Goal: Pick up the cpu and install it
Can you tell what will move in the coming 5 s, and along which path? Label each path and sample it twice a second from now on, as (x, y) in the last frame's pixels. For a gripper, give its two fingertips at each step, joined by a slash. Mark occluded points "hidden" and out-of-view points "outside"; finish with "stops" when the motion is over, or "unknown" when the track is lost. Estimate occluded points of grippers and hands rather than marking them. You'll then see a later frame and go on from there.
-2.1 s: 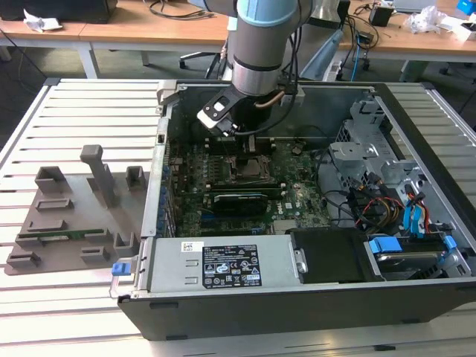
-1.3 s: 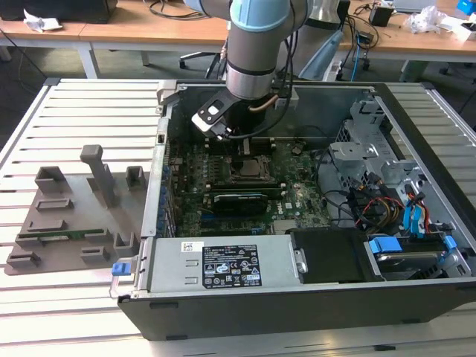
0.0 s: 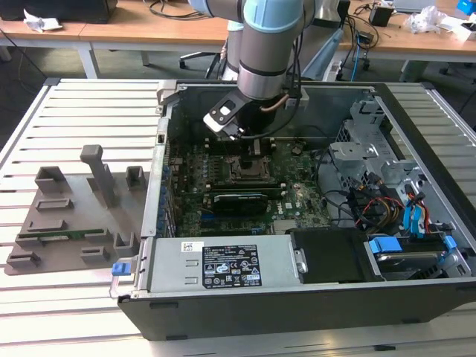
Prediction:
gripper: (245, 166)/(245, 166) (247, 162)/(247, 162) (247, 158)/(247, 158) (248, 154)/(248, 153) (248, 149)/(248, 149) (248, 146)/(248, 146) (249, 141)/(249, 141) (250, 136)/(250, 136) (250, 131)/(250, 130) (251, 124)/(251, 124) (252, 119)/(251, 119)

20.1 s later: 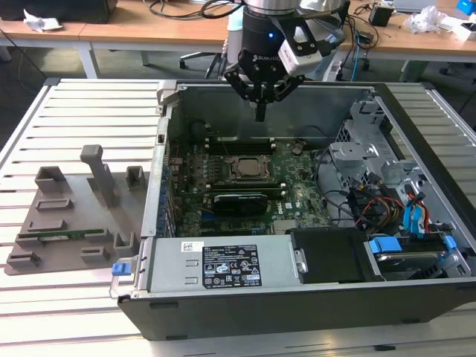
gripper: (260, 120)/(259, 120) (260, 119)/(260, 119) (260, 118)/(260, 118) (260, 118)/(260, 118) (258, 118)/(258, 118) (255, 118)/(255, 118) (251, 118)/(251, 118) (249, 118)/(249, 118) (246, 118)/(246, 118) (245, 118)/(244, 118) (243, 118)/(242, 118)

